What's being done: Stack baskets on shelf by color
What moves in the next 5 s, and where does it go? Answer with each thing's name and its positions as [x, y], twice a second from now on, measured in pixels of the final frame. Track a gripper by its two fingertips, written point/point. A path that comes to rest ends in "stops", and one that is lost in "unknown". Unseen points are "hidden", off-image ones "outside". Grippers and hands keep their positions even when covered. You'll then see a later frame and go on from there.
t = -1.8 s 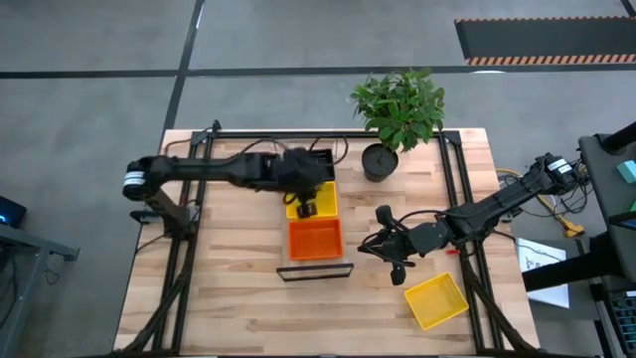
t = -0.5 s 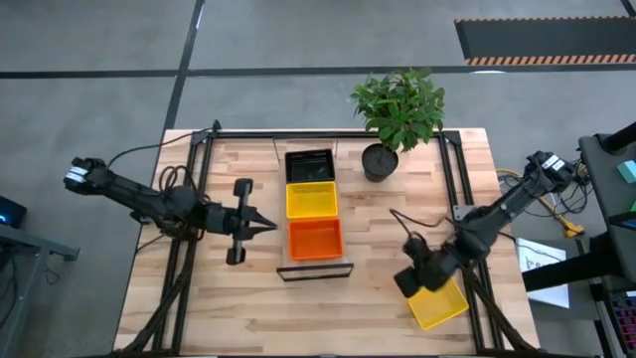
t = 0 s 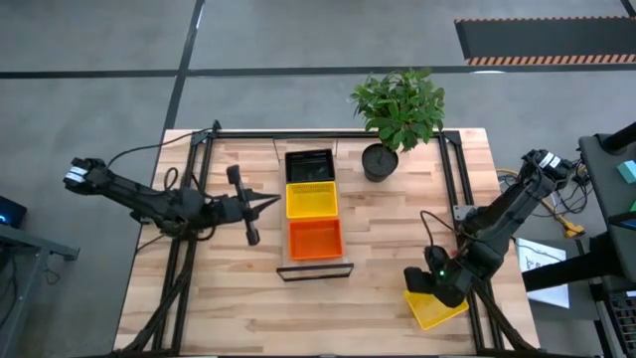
yellow plastic basket: [436, 301] [436, 301] [438, 302] [437, 292] [436, 282] [411, 252] [376, 212] [350, 194] [334, 193] [320, 194] [313, 196]
robot's left gripper: [280, 196]/[280, 196] [279, 191]/[279, 191] [279, 191]/[279, 191] [280, 191]/[280, 191] [279, 191]/[279, 191] [277, 190]/[277, 190] [271, 191]/[271, 191] stops
robot's right gripper: [422, 296]/[422, 296] [426, 290]/[436, 292] [420, 288]/[432, 290] [418, 295]/[422, 296] [417, 302]/[417, 302] [401, 266]/[401, 266] [366, 228]/[366, 228] [343, 210]/[343, 210] [323, 208]/[323, 208] [314, 207]/[314, 207] [315, 209]/[315, 209]

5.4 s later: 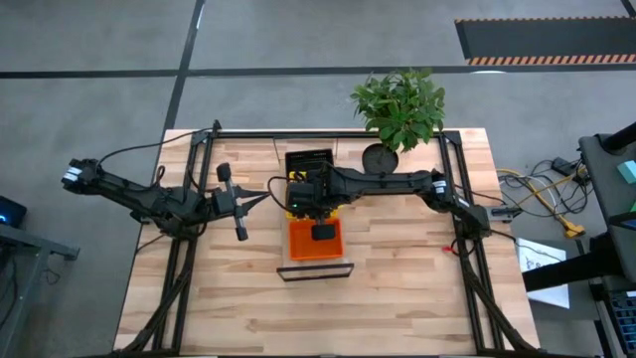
robot's left gripper: [269, 192]/[269, 192] [269, 192]/[269, 192] [269, 192]/[269, 192] [272, 197]/[272, 197] [273, 198]/[273, 198] [284, 194]/[284, 194] [296, 177]/[296, 177] [289, 169]/[289, 169] [288, 165]/[288, 165] [287, 160]/[287, 160] [285, 156]/[285, 156]
robot's right gripper: [315, 209]/[315, 209] [313, 211]/[312, 208] [315, 212]/[315, 205] [332, 198]/[332, 197] [341, 213]/[341, 213] [349, 240]/[349, 240] [361, 248]/[361, 248] stops

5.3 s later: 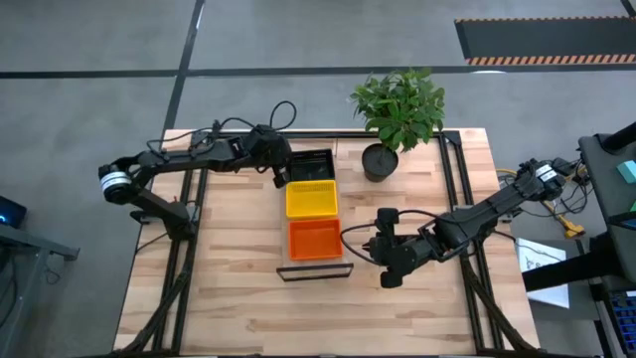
robot's left gripper: [292, 157]/[292, 157] [292, 157]/[292, 157] [278, 159]/[278, 159] [275, 169]/[275, 169] [282, 168]/[282, 168] [286, 168]/[286, 168] [281, 170]/[281, 170] [284, 180]/[284, 180] [291, 166]/[291, 166] stops
robot's right gripper: [363, 248]/[363, 248] [363, 248]/[363, 248] [364, 248]/[364, 248] [365, 247]/[365, 247] [365, 247]/[365, 247] [365, 247]/[365, 247] [368, 231]/[368, 231] [353, 192]/[353, 192] [353, 205]/[353, 205] [355, 225]/[355, 225] [355, 226]/[355, 226]

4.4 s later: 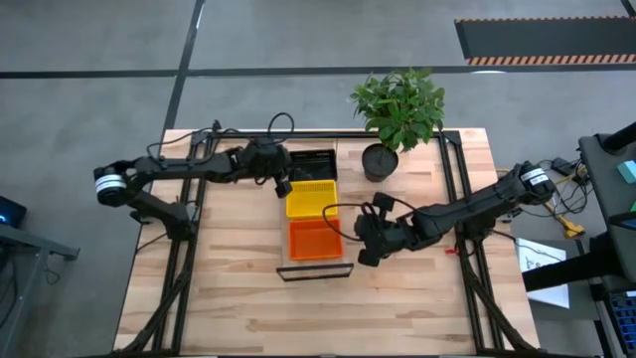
robot's left gripper: [295, 166]/[295, 166] [292, 167]/[292, 167] [296, 167]/[296, 167] [294, 167]/[294, 167] [292, 166]/[292, 166] [282, 185]/[282, 185] [273, 202]/[273, 202] [283, 205]/[283, 205] [287, 205]/[287, 205] [281, 220]/[281, 220] [267, 230]/[267, 230]

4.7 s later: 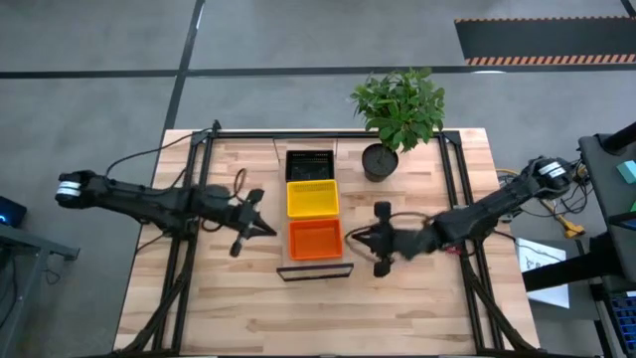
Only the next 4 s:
robot's left gripper: [278, 232]/[278, 232] [260, 223]/[260, 223] [246, 214]/[246, 214] [250, 217]/[250, 217] stops
robot's right gripper: [352, 237]/[352, 237] [378, 209]/[378, 209] [399, 193]/[399, 193] [413, 193]/[413, 193] [425, 161]/[425, 161] stops

